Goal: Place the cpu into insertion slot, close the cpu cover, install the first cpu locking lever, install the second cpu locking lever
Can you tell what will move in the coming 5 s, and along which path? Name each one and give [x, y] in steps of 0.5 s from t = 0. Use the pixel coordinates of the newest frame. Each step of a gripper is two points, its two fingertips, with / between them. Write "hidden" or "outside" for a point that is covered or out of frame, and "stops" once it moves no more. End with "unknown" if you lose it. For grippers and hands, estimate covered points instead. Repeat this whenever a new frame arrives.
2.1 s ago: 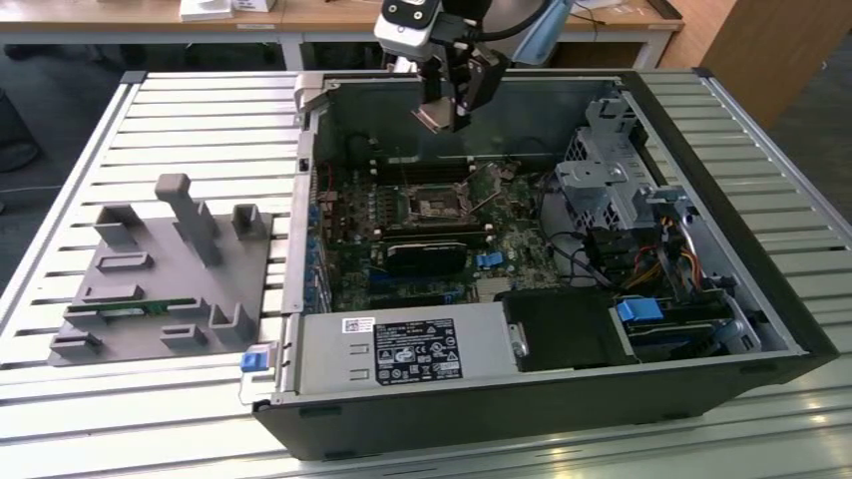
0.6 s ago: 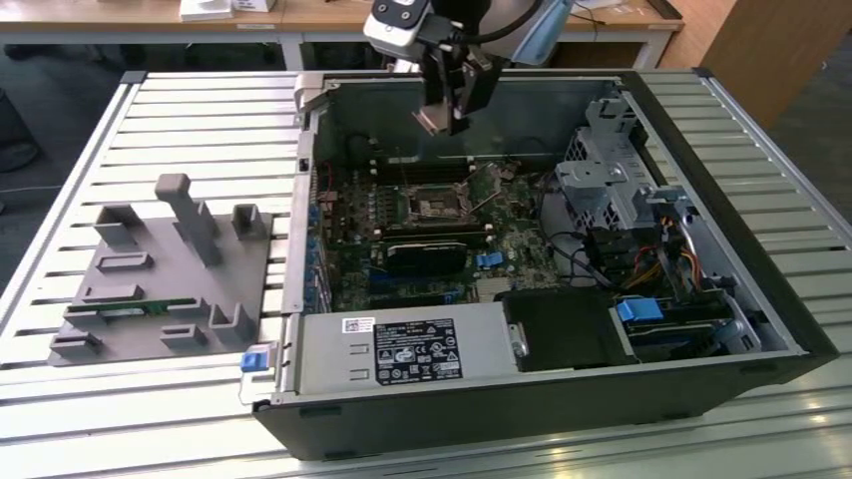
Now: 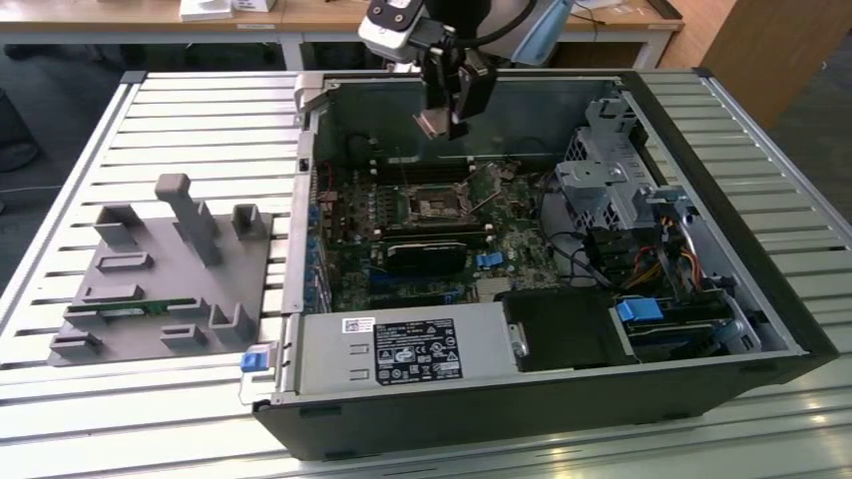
silver CPU chip: [435, 122] [435, 125] [435, 128] [435, 132] [435, 135] [435, 138] [435, 142] [435, 144] [435, 147] stops
gripper: [454, 149]/[436, 124] [453, 152]/[437, 127] [452, 155]/[438, 130] [452, 160]/[439, 135] [451, 163]/[439, 138] [450, 167]/[439, 142] [449, 170]/[439, 145] [449, 172]/[439, 146] [449, 176]/[439, 150] stops

